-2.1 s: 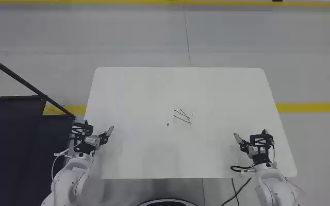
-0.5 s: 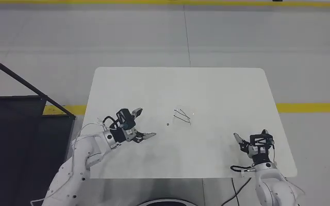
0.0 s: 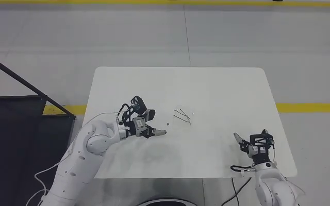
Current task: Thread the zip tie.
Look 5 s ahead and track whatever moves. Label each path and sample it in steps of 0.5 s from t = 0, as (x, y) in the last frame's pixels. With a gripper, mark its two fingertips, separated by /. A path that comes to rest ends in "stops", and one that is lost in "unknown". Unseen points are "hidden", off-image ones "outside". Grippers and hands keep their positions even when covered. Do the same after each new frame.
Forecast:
black zip tie: (182, 114) (182, 114) (182, 114) (182, 114) (182, 114) (182, 114) (182, 114) (182, 113) (181, 111) (178, 114) (176, 128)
left gripper: (154, 111)/(167, 132) (160, 110)/(171, 123) (166, 109)/(171, 116) (168, 108)/(173, 114) (170, 107)/(174, 112) (172, 105)/(176, 110) (173, 106)/(176, 110) (175, 108)/(177, 110) (176, 108)/(177, 109) (173, 111)/(174, 112) (167, 125)/(168, 126)
right gripper: (234, 133)/(265, 130) (234, 133)/(265, 130) (234, 133)/(265, 130) (234, 133)/(265, 130) (234, 133)/(265, 130) (234, 133)/(265, 130) (234, 133)/(265, 130) (234, 133)/(265, 130) (234, 133)/(265, 130) (233, 134)/(264, 130) (227, 138)/(259, 129)

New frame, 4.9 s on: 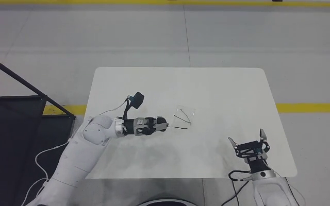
black zip tie: (176, 127) (175, 129) (176, 131) (177, 132) (178, 134) (179, 136) (180, 133) (180, 130) (180, 125) (180, 123) (180, 121)
left gripper: (168, 125)/(169, 126) (166, 127)/(167, 128) (166, 129)/(167, 130) (167, 130)/(168, 131) (168, 132)/(169, 133) (169, 134)/(170, 135) (168, 128)/(168, 132) (168, 123)/(166, 130) (169, 119)/(166, 131) (172, 119)/(170, 133) (178, 120)/(178, 127)
right gripper: (228, 138)/(261, 129) (223, 139)/(254, 128) (208, 147)/(228, 130) (193, 154)/(202, 131) (186, 153)/(191, 130) (185, 147)/(189, 127) (185, 141)/(187, 128) (185, 135)/(186, 129) (184, 129)/(185, 127) (183, 127)/(184, 126) (183, 125)/(184, 123)

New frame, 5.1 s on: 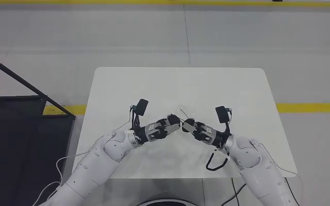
black zip tie: (179, 121) (179, 119) (179, 119) (179, 119) (179, 118) (179, 118) (179, 118) (172, 113) (160, 108) (150, 106) (142, 104)
left gripper: (179, 121)/(180, 126) (179, 119)/(180, 124) (179, 118)/(180, 122) (180, 117)/(181, 120) (180, 117)/(181, 119) (180, 117)/(181, 118) (179, 117)/(180, 118) (172, 112)/(173, 113) (160, 106)/(161, 107) (150, 103)/(151, 104) (140, 102)/(141, 103)
right gripper: (183, 124)/(184, 123) (183, 123)/(184, 121) (183, 123)/(184, 121) (183, 123)/(184, 121) (183, 123)/(184, 121) (183, 123)/(184, 121) (183, 123)/(184, 120) (188, 126)/(190, 118) (186, 132)/(192, 117) (175, 133)/(187, 113) (161, 133)/(183, 110)

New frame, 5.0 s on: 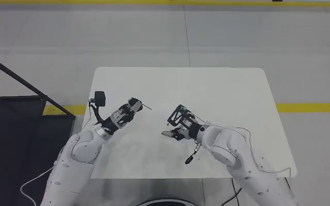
black zip tie: (142, 104) (140, 104) (140, 104) (140, 104) (140, 104) (140, 104) (145, 105) (155, 111) (163, 117) (165, 117) (170, 117)
black zip tie: hidden hidden hidden hidden hidden hidden hidden hidden (185, 116) (186, 118) (183, 126)
left gripper: (141, 101)/(142, 102) (138, 102)/(139, 103) (138, 102)/(139, 103) (138, 102)/(139, 103) (138, 102)/(139, 103) (138, 102)/(139, 103) (144, 103)/(145, 104) (155, 109)/(156, 110) (164, 116)/(165, 117) (167, 115)/(168, 116) (171, 116)/(172, 117)
right gripper: (161, 133)/(184, 111) (163, 129)/(182, 107) (166, 125)/(180, 107) (171, 121)/(179, 109) (173, 118)/(178, 112) (175, 117)/(177, 114) (178, 114)/(179, 113) (180, 113)/(182, 112) (183, 116)/(184, 115) (184, 119)/(185, 118) (182, 127)/(183, 126)

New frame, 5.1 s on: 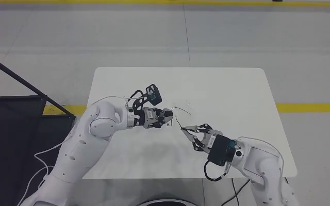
black zip tie: (182, 128) (180, 127) (179, 127) (180, 126) (180, 125) (181, 124) (182, 121) (184, 117) (186, 114) stops
left gripper: (172, 116)/(173, 117) (173, 118)/(174, 119) (174, 118)/(175, 119) (174, 119)/(175, 120) (174, 119)/(175, 121) stops
right gripper: (181, 129)/(182, 128) (179, 129)/(180, 128) (178, 128)/(179, 127) (178, 127)/(180, 126) (179, 126)/(180, 125) (180, 125)/(181, 124) (182, 121)/(183, 120) (184, 117)/(185, 116) (186, 114)/(187, 113) stops

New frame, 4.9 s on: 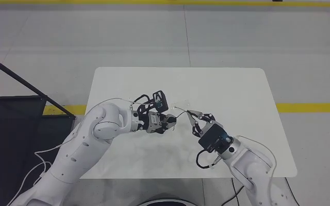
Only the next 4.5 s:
black zip tie: (174, 123) (173, 120) (172, 118) (175, 117) (180, 117) stops
black zip tie: (187, 111) (189, 114) (191, 116) (192, 122) (194, 129) (193, 132) (189, 129) (189, 126) (189, 128) (188, 128)
left gripper: (176, 122)/(176, 123) (174, 119)/(175, 121) (173, 117)/(174, 118) (177, 117)/(177, 118) (181, 116)/(182, 117) stops
right gripper: (187, 111)/(188, 110) (188, 114)/(189, 113) (190, 117)/(191, 116) (192, 123)/(193, 122) (194, 131)/(195, 130) (193, 133)/(194, 132) (188, 131)/(189, 129) (189, 127)/(190, 126) (188, 129)/(189, 128) (187, 130)/(188, 128)

